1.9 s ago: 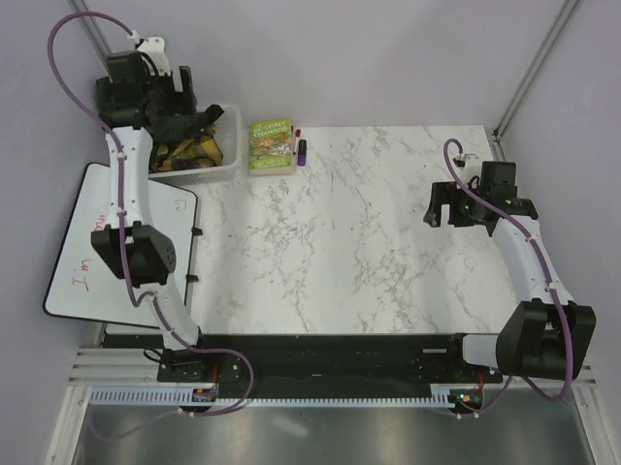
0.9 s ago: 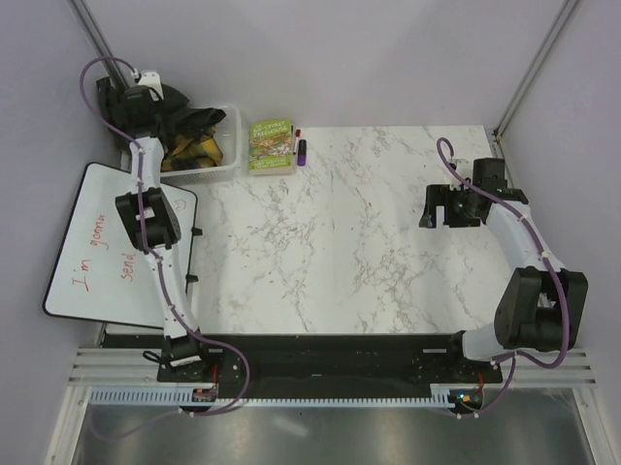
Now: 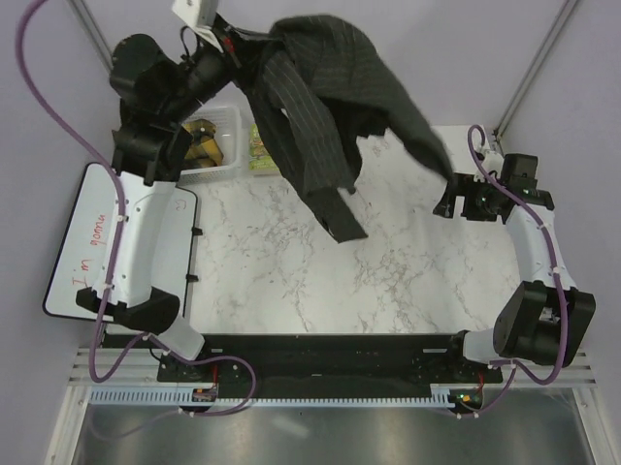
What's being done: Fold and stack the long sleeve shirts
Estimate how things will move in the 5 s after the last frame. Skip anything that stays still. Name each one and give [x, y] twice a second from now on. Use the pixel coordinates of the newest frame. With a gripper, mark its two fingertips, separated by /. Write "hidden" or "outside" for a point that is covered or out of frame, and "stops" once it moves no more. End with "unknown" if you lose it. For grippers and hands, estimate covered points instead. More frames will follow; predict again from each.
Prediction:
dark pinstriped shirt: [330, 111] [306, 217] [299, 247] [299, 248] [316, 243] [322, 242] [322, 242] [320, 241] [318, 238] stops
robot's left gripper: [284, 36]/[284, 36] [273, 204]/[292, 217] [252, 264]/[266, 283] [219, 254]/[239, 267] [229, 217]/[229, 217] [231, 263]/[247, 281] [234, 264]/[240, 270] [244, 243]/[244, 243] [244, 241]/[244, 241] [243, 237]/[243, 237] [241, 236]/[241, 236]
robot's right gripper: [435, 211]/[462, 213] [435, 211]/[461, 205] [366, 256]/[382, 237] [361, 238]/[368, 228] [390, 200]/[390, 200] [394, 194]/[394, 194] [391, 201]/[392, 200] [374, 204]/[386, 185] [369, 225]/[374, 205] [376, 223]/[375, 202] [377, 218]/[376, 213]

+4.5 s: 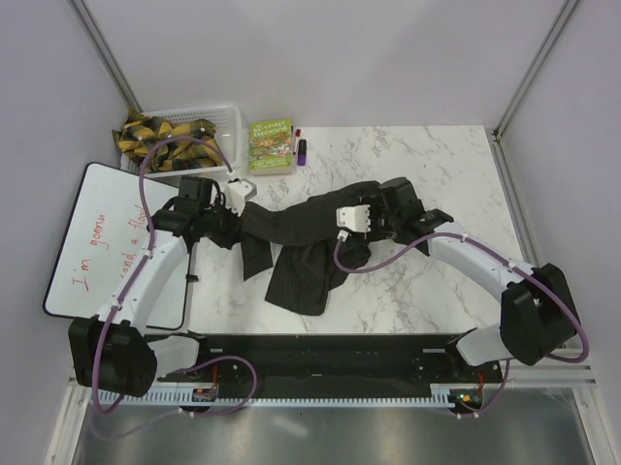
dark pinstriped shirt: [318, 237] [317, 236] [324, 236] [334, 236] [343, 240] [347, 238] [347, 238] [343, 238] [342, 231] [351, 224] [349, 250]
robot's left gripper: [243, 237]/[243, 237] [240, 236]/[240, 236] [260, 159]/[260, 159] [317, 131]/[317, 131] [251, 200]/[271, 210] [255, 280]/[265, 288] [263, 287]/[268, 292] [264, 287]/[264, 287] [239, 217]/[239, 217] [220, 221]/[220, 221] [227, 297]/[232, 309]
robot's right gripper: [376, 224]/[376, 202] [377, 216]/[376, 214] [374, 213]/[374, 213] [386, 220]/[386, 220] [399, 202]/[399, 202] [400, 190]/[400, 190] [401, 189]/[401, 189] [406, 187]/[406, 187] [437, 174]/[437, 174] [469, 154]/[469, 154] [448, 256]/[448, 256]

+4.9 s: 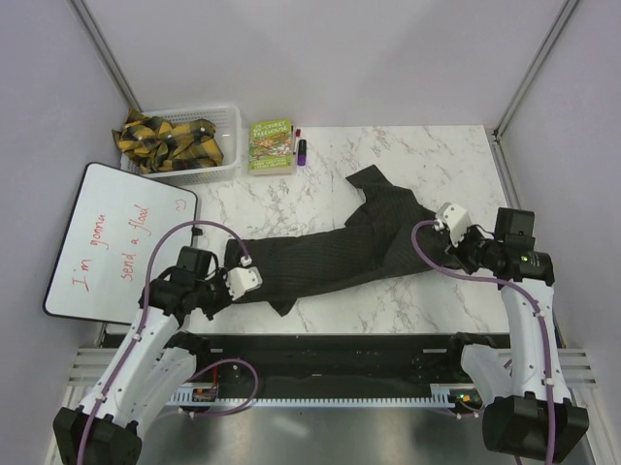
dark pinstriped shirt: [349, 250] [349, 251] [349, 251] [352, 254] [353, 255] [352, 253] [349, 237] [358, 210] [370, 149] [384, 82] [399, 100]
robot's left gripper: [228, 300]/[229, 303] [228, 297]/[234, 315] [232, 298]/[232, 298] [232, 289]/[232, 291] [231, 300]/[233, 319] [237, 297]/[238, 307] [233, 257]/[233, 257] [200, 192]/[200, 192] [233, 128]/[233, 128] outside [244, 119]/[244, 119]
robot's right gripper: [448, 251]/[448, 251] [448, 260]/[448, 260] [448, 253]/[448, 253] [442, 274]/[442, 274] [440, 279]/[440, 279] [441, 276]/[441, 276] [453, 221]/[453, 221] [509, 138]/[509, 138] [505, 81]/[505, 81] outside [506, 93]/[506, 93]

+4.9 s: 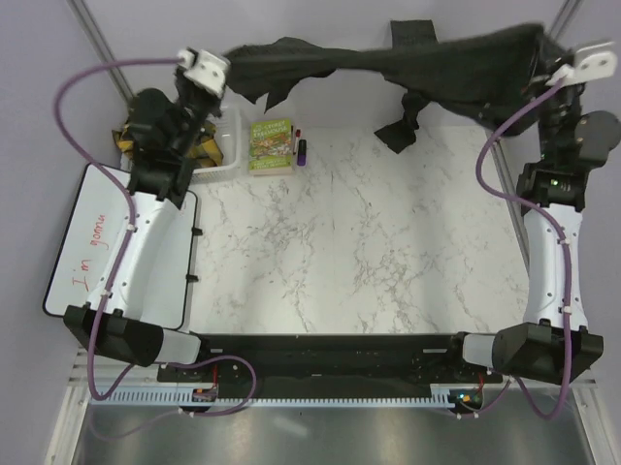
dark pinstriped shirt: [408, 74] [379, 163] [367, 207] [367, 212] stops
robot's left gripper: [225, 62]/[225, 62] [252, 230]/[252, 230] [250, 277]/[253, 290] [253, 244]/[264, 265] [253, 228]/[268, 243] [254, 228]/[269, 243] [254, 228]/[269, 242] [253, 228]/[268, 243] [248, 208]/[265, 222] [259, 209]/[272, 233] [299, 238]/[302, 271]
robot's right gripper: [543, 30]/[543, 30] [460, 207]/[460, 207] [456, 292]/[462, 260] [430, 197]/[444, 183] [395, 140]/[408, 138] [398, 139]/[407, 139] [397, 149]/[406, 149] [399, 152]/[399, 152] [395, 144]/[395, 144] [401, 222]/[401, 222] [393, 231]/[393, 231]

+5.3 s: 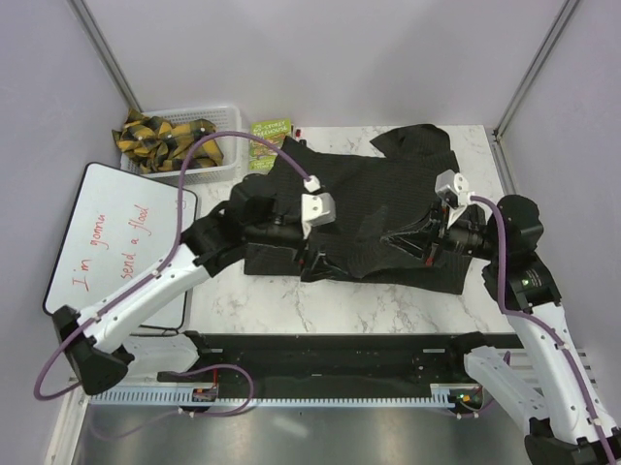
dark pinstriped shirt: [365, 215] [367, 219] [371, 232] [371, 231] [373, 233] [378, 235] [380, 235] [380, 235] [380, 235] [380, 235] [378, 242]
robot's left gripper: [344, 234]/[347, 271] [374, 291]/[374, 291] [340, 303]/[340, 303] [301, 288]/[309, 299] [260, 242]/[268, 248] [265, 234]/[272, 236] [273, 229]/[280, 230] [278, 228]/[278, 228] [265, 223]/[265, 223] [276, 218]/[283, 222] [280, 240]/[283, 242]
robot's right gripper: [382, 236]/[382, 236] [375, 265]/[382, 228] [377, 236]/[393, 216] [422, 268]/[435, 255] [453, 280]/[464, 267] [467, 282]/[478, 268] [467, 282]/[478, 268] [468, 282]/[477, 269] [468, 282]/[477, 269] [458, 259]/[468, 247] [460, 268]/[470, 256]

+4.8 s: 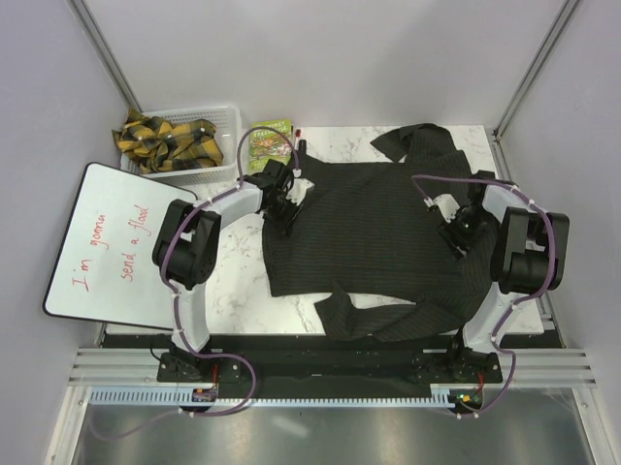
dark pinstriped shirt: [380, 235] [373, 257] stops
robot's left gripper: [285, 232]/[290, 235] [266, 272]/[270, 275] [271, 179]/[285, 187] [271, 188]/[278, 191] [258, 189]/[263, 191] [258, 176]/[274, 184] [264, 170]/[280, 181] [264, 170]/[279, 182] [265, 170]/[278, 182] [270, 176]/[277, 188] [277, 188]/[277, 189]
robot's right gripper: [456, 261]/[467, 250] [462, 287]/[470, 274] [457, 227]/[468, 218] [454, 227]/[465, 220] [455, 231]/[466, 222] [445, 179]/[461, 171] [430, 169]/[446, 165] [429, 158]/[444, 152] [434, 163]/[434, 163] [432, 145]/[432, 145] [433, 137]/[433, 137]

